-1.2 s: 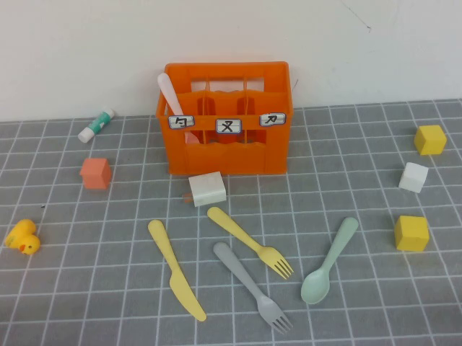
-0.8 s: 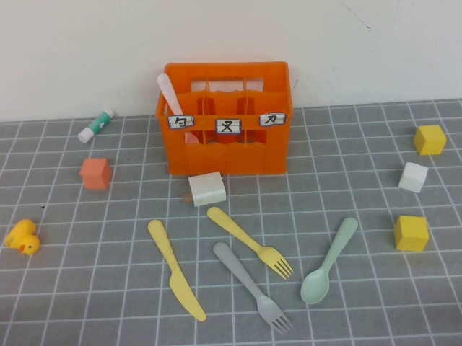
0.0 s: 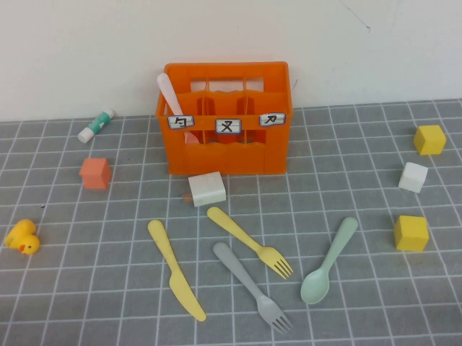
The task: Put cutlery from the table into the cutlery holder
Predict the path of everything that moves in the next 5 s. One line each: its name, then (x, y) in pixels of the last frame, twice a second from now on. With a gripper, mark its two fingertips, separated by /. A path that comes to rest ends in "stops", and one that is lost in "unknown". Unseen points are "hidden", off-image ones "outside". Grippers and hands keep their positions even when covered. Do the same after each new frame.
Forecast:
yellow plastic knife: (177, 272) (177, 272) (177, 272) (177, 272) (177, 272) (177, 272) (177, 272) (177, 272) (177, 272) (177, 272) (166, 273)
robot's left gripper: outside outside outside outside outside (25, 193)/(25, 193) (120, 191)/(120, 191) (166, 244)/(194, 242) (164, 256)/(194, 252) (161, 252)/(179, 249) (164, 255)/(173, 255)

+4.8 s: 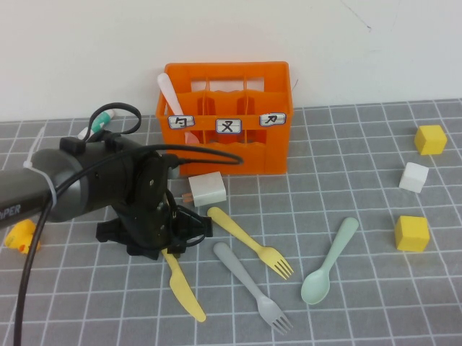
yellow plastic knife: (177, 272) (155, 265) (148, 201) (203, 117) (252, 49) (258, 85) (262, 109) (260, 110) stops
robot's left gripper: (161, 253)/(179, 252) (162, 253)/(169, 253) (148, 163)/(156, 163) (205, 15)/(213, 15) (249, 8)/(256, 8) (259, 33)/(270, 35) (238, 13)/(250, 16) outside (50, 160)/(51, 160) (35, 249)/(36, 249) outside

